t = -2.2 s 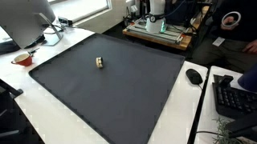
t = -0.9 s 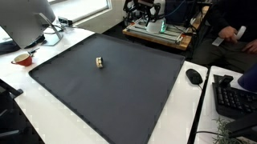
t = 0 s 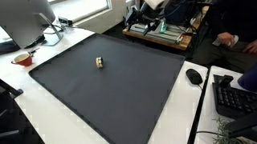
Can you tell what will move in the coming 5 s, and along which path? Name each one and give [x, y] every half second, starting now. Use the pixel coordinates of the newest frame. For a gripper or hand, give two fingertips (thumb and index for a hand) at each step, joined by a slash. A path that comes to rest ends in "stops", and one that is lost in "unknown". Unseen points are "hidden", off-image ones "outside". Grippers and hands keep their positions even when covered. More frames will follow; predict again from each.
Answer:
white VR controller: [233, 40] [222, 40] [229, 30] [224, 28] [227, 27] [225, 30] [225, 27] [222, 21] [228, 19] [225, 18] [223, 20]
hand on the left: [234, 39]/[232, 46] [221, 35]/[217, 44] [227, 27]/[224, 36] [223, 25]/[220, 34] [226, 21]/[220, 31] [222, 27]/[221, 37] [222, 23]/[221, 33] [219, 18]/[217, 28] [225, 17]/[224, 25] [222, 17]/[223, 24] [219, 18]/[220, 25]
gripper: [128, 30]/[142, 34] [116, 42]/[128, 43] [110, 42]/[122, 42] [110, 49]/[120, 43] [110, 49]/[119, 42] [113, 59]/[118, 49] [111, 62]/[115, 51] [108, 65]/[110, 54] [107, 64]/[109, 54] [106, 65]/[106, 55] [104, 65]/[105, 55]

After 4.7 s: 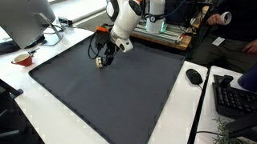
white VR controller: [224, 18] [222, 21] [220, 23] [217, 24] [218, 23] [220, 20] [222, 17] [224, 15] stops
hand on the left: [220, 17]/[221, 24] [218, 19]/[218, 26] [216, 21]/[216, 29] [214, 22]/[213, 30] [214, 22]/[214, 29] [216, 18]/[217, 26] [218, 17]/[219, 25] [220, 15]/[221, 23] stops
gripper: [104, 65]/[105, 55] [105, 65]/[105, 56] [105, 67]/[105, 57] [103, 68]/[103, 58] [101, 67]/[102, 59] [101, 67]/[102, 60] [101, 65]/[102, 58] stops

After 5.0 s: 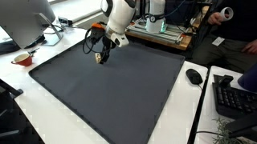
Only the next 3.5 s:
white VR controller: [225, 14] [223, 18] [222, 22] [221, 24] [222, 22] hidden hidden hidden
hand on the left: [220, 15]/[220, 24] [219, 17]/[219, 25] [217, 21]/[217, 29] [216, 23]/[216, 31] [217, 21]/[218, 29] outside outside outside
gripper: [101, 63]/[102, 56] [101, 63]/[102, 56] [101, 64]/[102, 57] [102, 66]/[102, 59] [102, 68]/[103, 59] [105, 68]/[106, 58] [119, 55]/[120, 49] [136, 37]/[134, 40]

